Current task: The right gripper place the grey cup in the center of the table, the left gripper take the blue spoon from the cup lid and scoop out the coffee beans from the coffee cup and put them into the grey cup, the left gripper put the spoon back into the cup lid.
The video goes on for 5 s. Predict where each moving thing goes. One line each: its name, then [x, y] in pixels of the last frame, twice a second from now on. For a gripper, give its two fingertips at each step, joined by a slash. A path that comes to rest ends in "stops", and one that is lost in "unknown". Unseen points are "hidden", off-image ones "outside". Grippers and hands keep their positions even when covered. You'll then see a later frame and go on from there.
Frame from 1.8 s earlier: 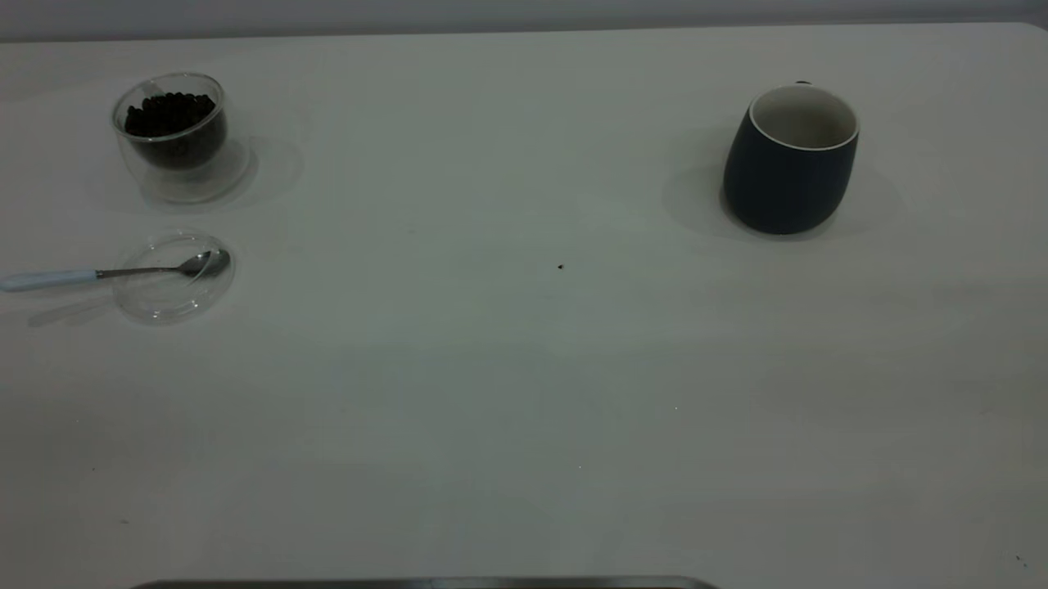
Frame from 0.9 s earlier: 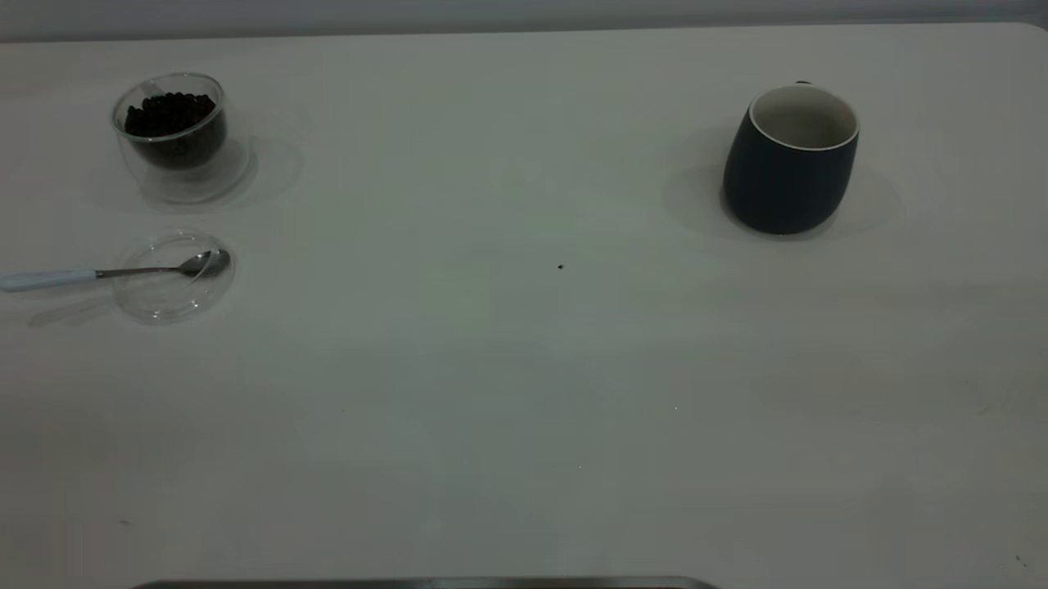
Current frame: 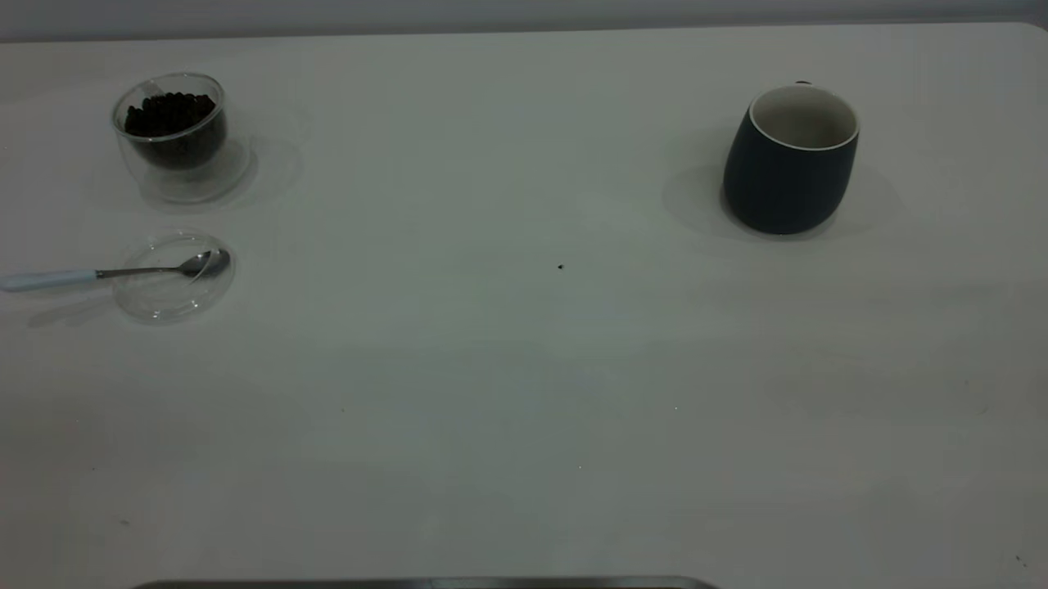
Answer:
dark grey cup: [791, 159] [791, 159] [791, 159] [791, 159] [791, 159] [791, 159] [719, 169] [624, 185] [548, 199] stops
robot's right gripper: outside outside outside outside [963, 163]/[966, 120] [867, 170]/[862, 126] [807, 169]/[798, 125] [691, 190]/[681, 143] [610, 200]/[616, 154] outside outside

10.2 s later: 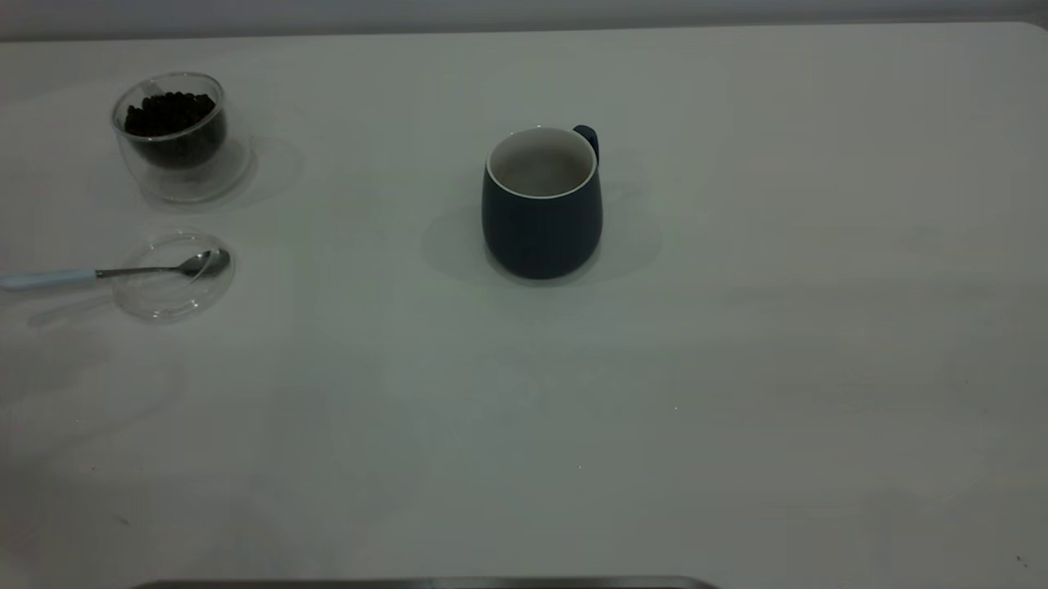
blue-handled spoon: [113, 272] [113, 272] [113, 272] [113, 272] [113, 272] [113, 272] [113, 272] [116, 265] [105, 262] [92, 267] [54, 214]
robot's left gripper: outside outside outside [39, 307]/[46, 258] [41, 293]/[48, 247] [55, 303]/[61, 257] [57, 294]/[61, 261] [57, 276]/[58, 263] [38, 265]/[38, 252] [26, 269]/[26, 259] outside

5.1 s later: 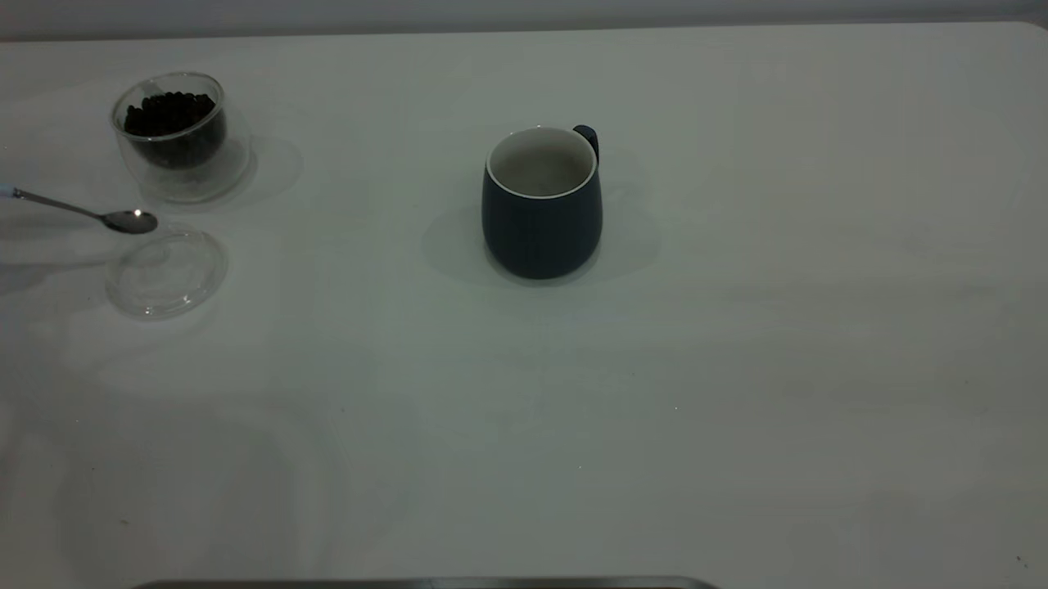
blue-handled spoon: [44, 201] [42, 139] [57, 100] [72, 62] [83, 65] [96, 85] [103, 106] [103, 110] [102, 87] [74, 86] [93, 85]
spoonful of coffee beans: [183, 111] [183, 111] [183, 111] [183, 111] [183, 111] [183, 111] [183, 113] [185, 111] [191, 98] [170, 95] [190, 94]
robot's left gripper: outside outside outside [5, 41]/[8, 37] [7, 41]/[10, 38] [42, 78]/[46, 75] [46, 97]/[49, 90] [46, 95]/[49, 85] [48, 79]/[49, 67] [11, 83]/[11, 69] outside

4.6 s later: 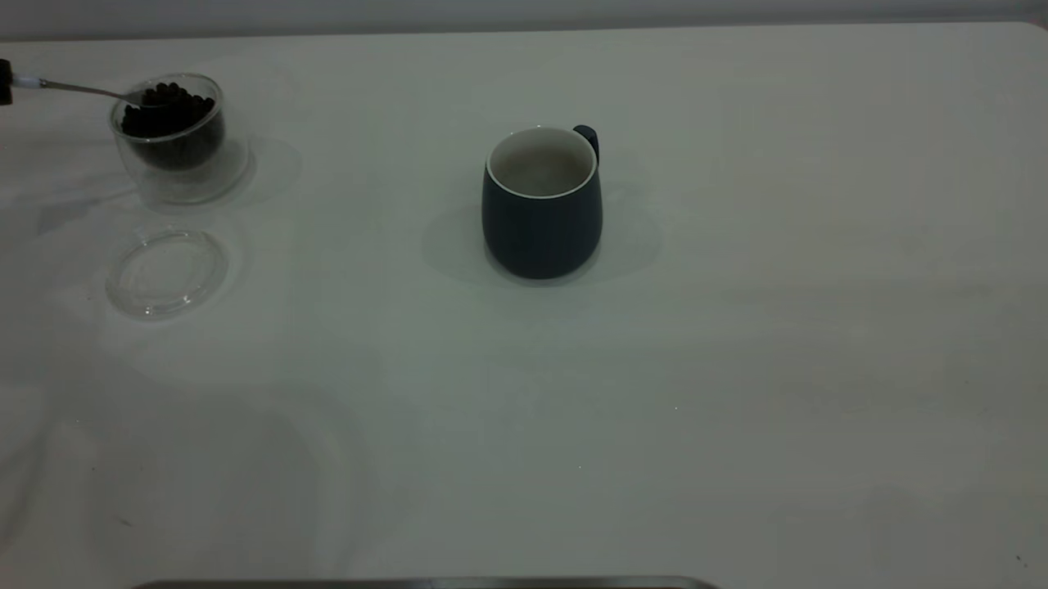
blue-handled spoon: [62, 87] [105, 84] [148, 81] [229, 73] [325, 65] [408, 69] [450, 76] [455, 75] [455, 67] [452, 50] [298, 86]
spoonful of coffee beans: [160, 95] [202, 94] [244, 94] [323, 88] [419, 83] [501, 93] [540, 104] [544, 132] hidden hidden hidden
robot's left gripper: outside outside [47, 75]/[47, 61] [177, 61]/[178, 47] [270, 62]/[271, 49] [361, 54]/[363, 41] [404, 63]/[407, 52] [405, 61]/[407, 55] [406, 53]/[408, 50] [410, 32]/[411, 28] [335, 15]/[335, 9]

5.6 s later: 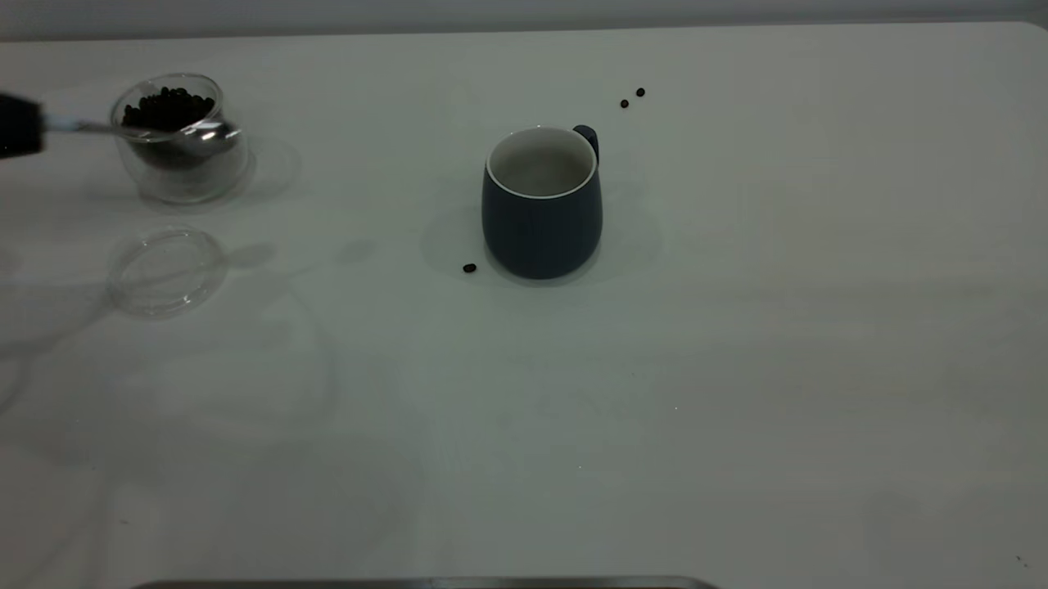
blue-handled spoon: [113, 129] [102, 178] [91, 228] [85, 255] [84, 254] [121, 286] stops
robot's left gripper: [34, 128]/[32, 119] outside [16, 256]/[17, 247] [16, 260]/[18, 252] [14, 254]/[17, 242] [12, 260]/[18, 237] outside outside outside outside outside

